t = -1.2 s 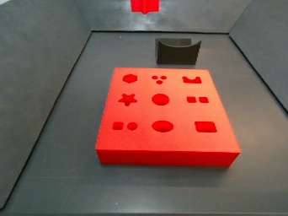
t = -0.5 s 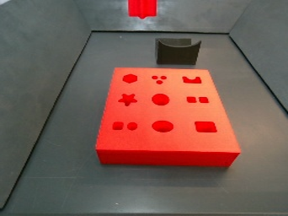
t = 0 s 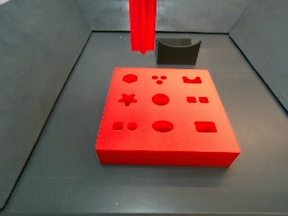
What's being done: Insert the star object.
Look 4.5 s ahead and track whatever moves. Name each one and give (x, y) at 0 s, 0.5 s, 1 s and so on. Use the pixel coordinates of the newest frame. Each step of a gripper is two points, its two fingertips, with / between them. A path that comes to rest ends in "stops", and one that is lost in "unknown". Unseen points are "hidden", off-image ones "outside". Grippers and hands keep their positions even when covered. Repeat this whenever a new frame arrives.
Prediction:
red star peg: (143, 22) (138, 46) (132, 67) (126, 74) (122, 79) (128, 77) (127, 77) (126, 81) (126, 85) (126, 88)
gripper: (154, 1)/(128, 2) (151, 33)/(129, 36) (140, 57)/(119, 60) (130, 65)/(110, 68) (130, 69)/(109, 73) (136, 67)/(117, 70) (135, 67)/(115, 70) (137, 67)/(117, 69) (135, 69)/(115, 70) (137, 84)/(118, 84)

